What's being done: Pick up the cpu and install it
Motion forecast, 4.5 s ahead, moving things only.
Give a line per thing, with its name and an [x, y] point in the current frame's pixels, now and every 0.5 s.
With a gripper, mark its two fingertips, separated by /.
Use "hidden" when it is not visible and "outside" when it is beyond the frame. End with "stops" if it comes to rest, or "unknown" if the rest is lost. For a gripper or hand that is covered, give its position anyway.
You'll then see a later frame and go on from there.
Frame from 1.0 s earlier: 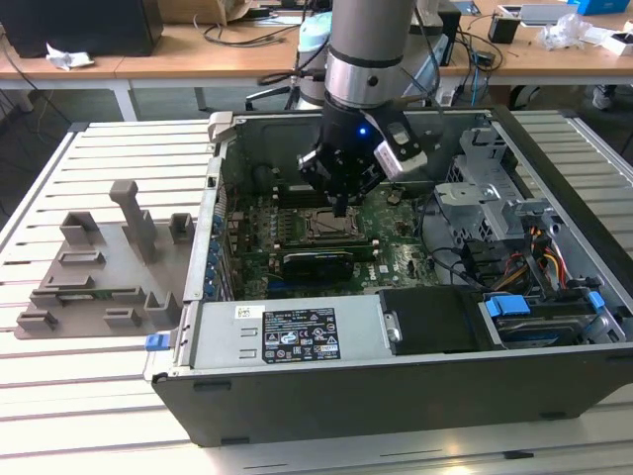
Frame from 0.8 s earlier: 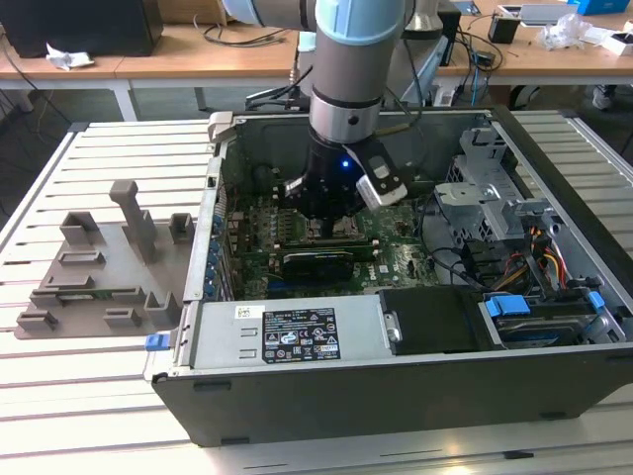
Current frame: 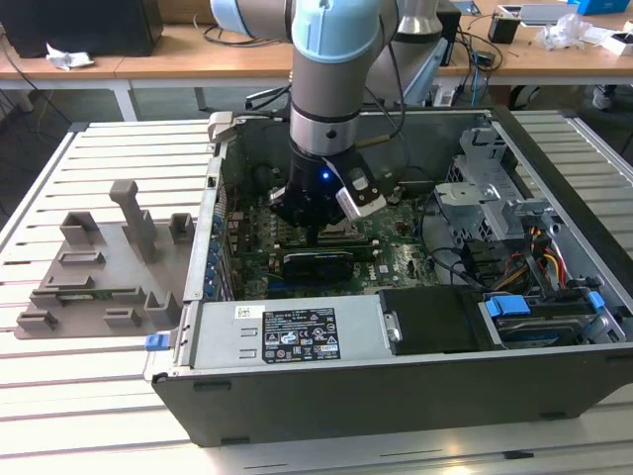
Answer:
gripper: [311, 247]/[310, 247] [306, 248]/[306, 248] [305, 247]/[305, 247] [304, 244]/[304, 244] [304, 243]/[304, 243] [304, 240]/[304, 240] [308, 236]/[307, 236] [323, 232]/[323, 232] [338, 228]/[337, 228] [339, 226]/[338, 226]

